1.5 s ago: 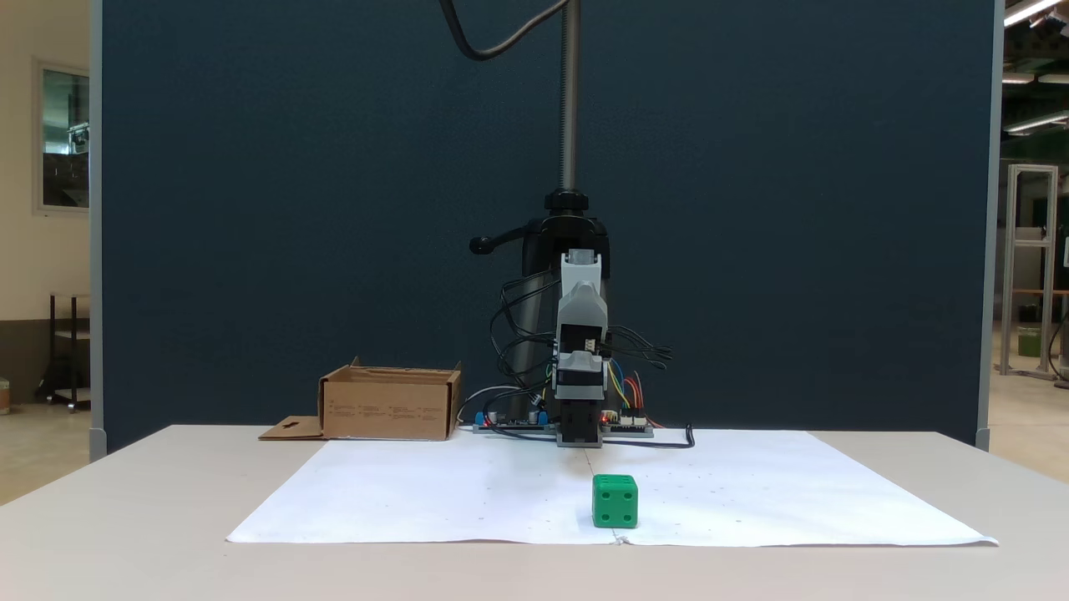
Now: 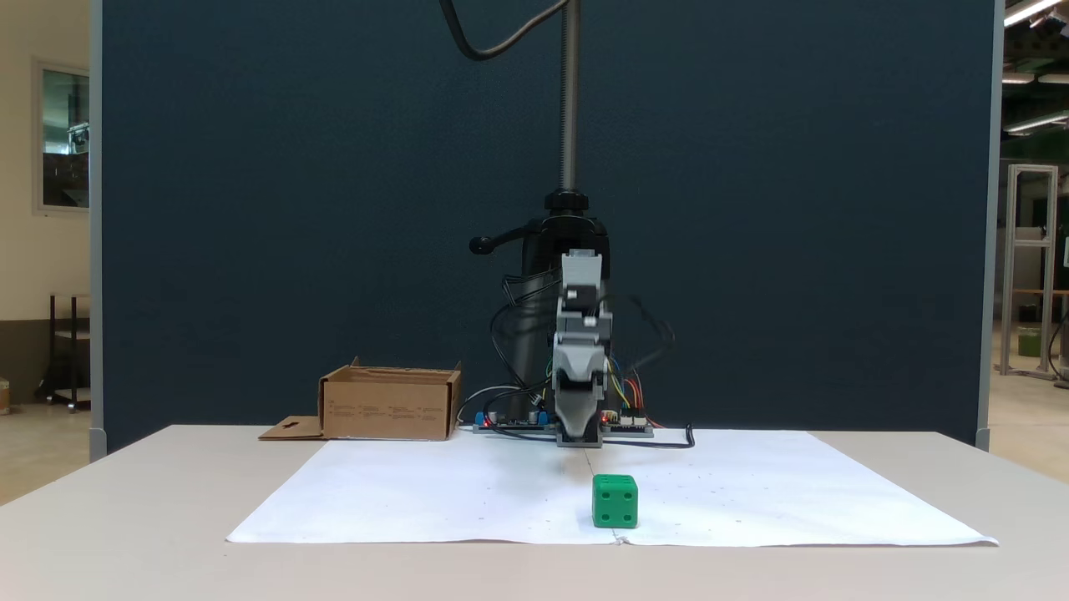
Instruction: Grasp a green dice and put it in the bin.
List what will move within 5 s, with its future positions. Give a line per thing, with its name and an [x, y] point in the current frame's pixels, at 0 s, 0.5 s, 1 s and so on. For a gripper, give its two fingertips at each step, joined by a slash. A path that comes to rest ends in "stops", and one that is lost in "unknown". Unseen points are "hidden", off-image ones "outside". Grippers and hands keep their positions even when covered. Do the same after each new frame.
gripper: [578, 298]/[582, 352] [607, 292]/[601, 338] [629, 331]/[610, 367] [675, 380]/[645, 410] [683, 407]/[651, 434] [682, 438]/[651, 460] [665, 463]/[642, 481] [648, 483]/[629, 499] [646, 496]/[629, 511] [642, 516]/[629, 526] [633, 517]/[622, 526]

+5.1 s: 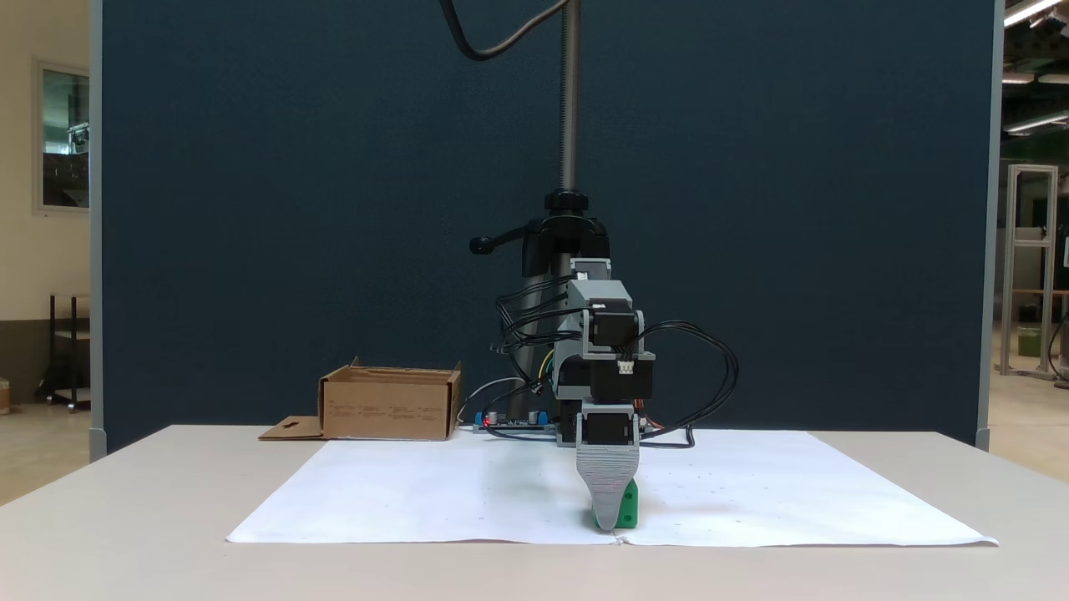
green dice: [615, 501] [551, 432] [487, 362] [428, 307] [395, 314] [399, 352] hidden hidden hidden hidden hidden
gripper: [632, 517]/[621, 526] [623, 521]/[616, 528] [499, 350]/[504, 370] [333, 263]/[350, 284] [333, 268]/[346, 285] [337, 339]/[348, 352] [331, 337]/[345, 355] [303, 247]/[319, 275] [366, 200]/[379, 243] [548, 173]/[546, 235] [594, 199]/[589, 256]

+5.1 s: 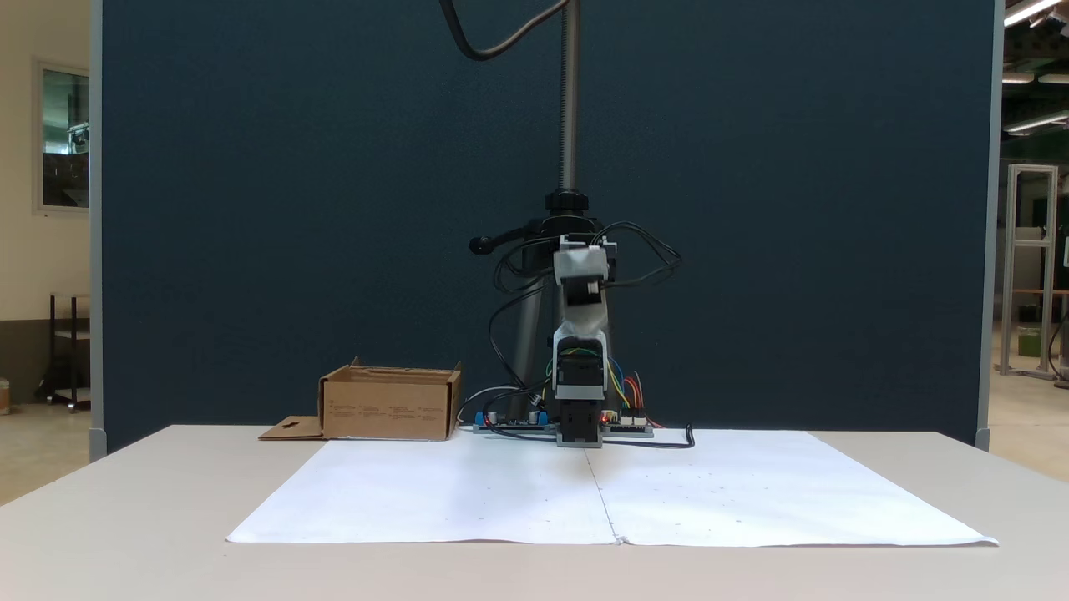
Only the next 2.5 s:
gripper: [594, 180]/[589, 236] [585, 234]/[582, 292] [583, 287]/[584, 342] [583, 246]/[584, 291] [583, 235]/[584, 276] [585, 235]/[586, 277]

